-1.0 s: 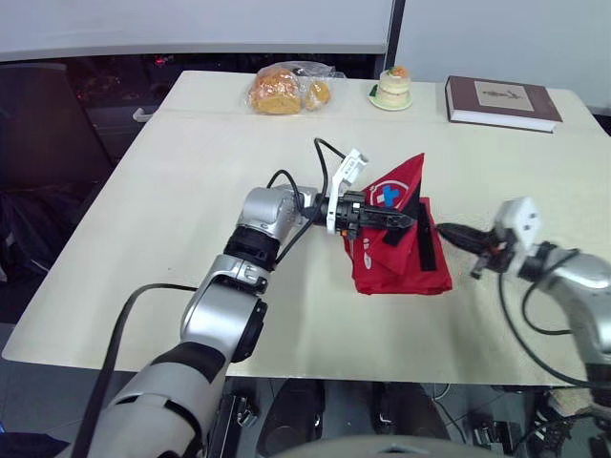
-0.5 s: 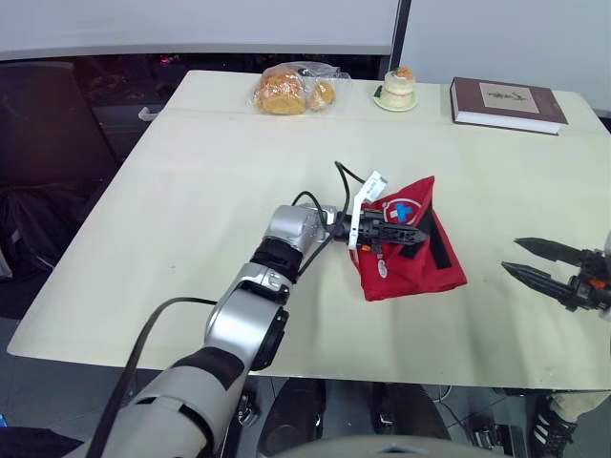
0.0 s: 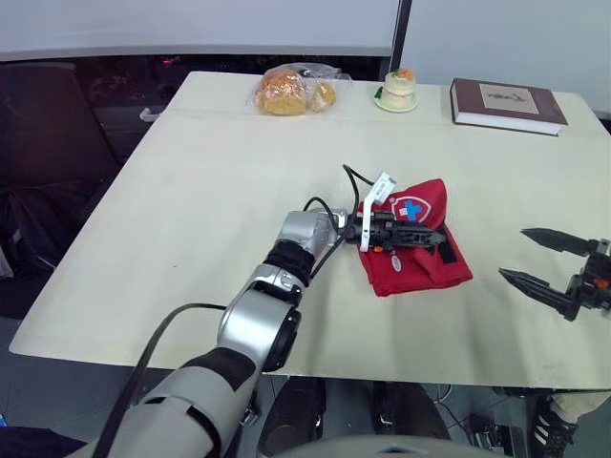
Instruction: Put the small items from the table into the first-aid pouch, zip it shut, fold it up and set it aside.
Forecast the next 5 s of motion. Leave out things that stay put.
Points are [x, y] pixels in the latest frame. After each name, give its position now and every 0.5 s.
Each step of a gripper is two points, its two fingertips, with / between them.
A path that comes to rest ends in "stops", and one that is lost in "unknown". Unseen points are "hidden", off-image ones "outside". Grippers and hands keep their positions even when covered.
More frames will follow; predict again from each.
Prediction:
red first-aid pouch: [413, 239] [416, 236] [414, 237] [417, 235] [419, 237] [417, 242] [415, 238] [412, 238] [411, 238] [411, 238] [429, 221]
left gripper: [446, 237]/[444, 239] [451, 237]/[449, 240] [449, 228]/[447, 232] [449, 228]/[448, 232] [450, 245]/[448, 249] [461, 281]/[459, 284] [468, 222]/[467, 226] [442, 198]/[441, 202] [418, 184]/[416, 187] [373, 182]/[372, 203] [329, 188]/[330, 236]
right gripper: [520, 231]/[498, 269] [521, 230]/[498, 268] [521, 234]/[497, 271] [520, 234]/[497, 271] [517, 238]/[493, 276] [516, 245]/[493, 283] [517, 244]/[494, 281] [526, 231]/[499, 264] [518, 226]/[491, 255] [487, 221]/[464, 241] [470, 218]/[454, 231]

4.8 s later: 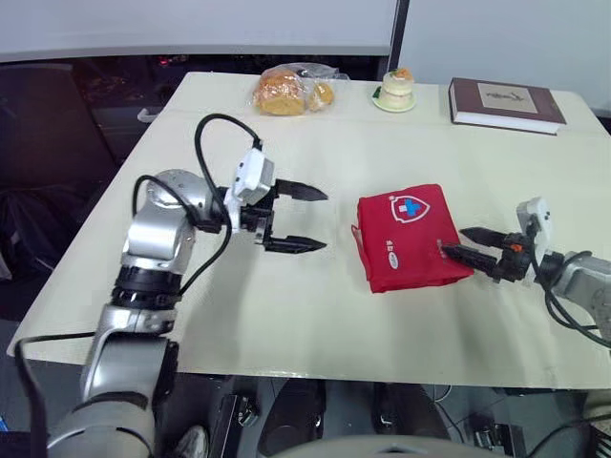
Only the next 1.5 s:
red first-aid pouch: [411, 238] [455, 196] [492, 162] [503, 156]
left gripper: [328, 198]/[327, 245] [329, 173]/[335, 221] [330, 150]/[342, 199] [333, 139]/[348, 187]
right gripper: [459, 231]/[440, 247] [485, 198]/[474, 207] [506, 170]/[501, 173] [505, 162]/[500, 166]

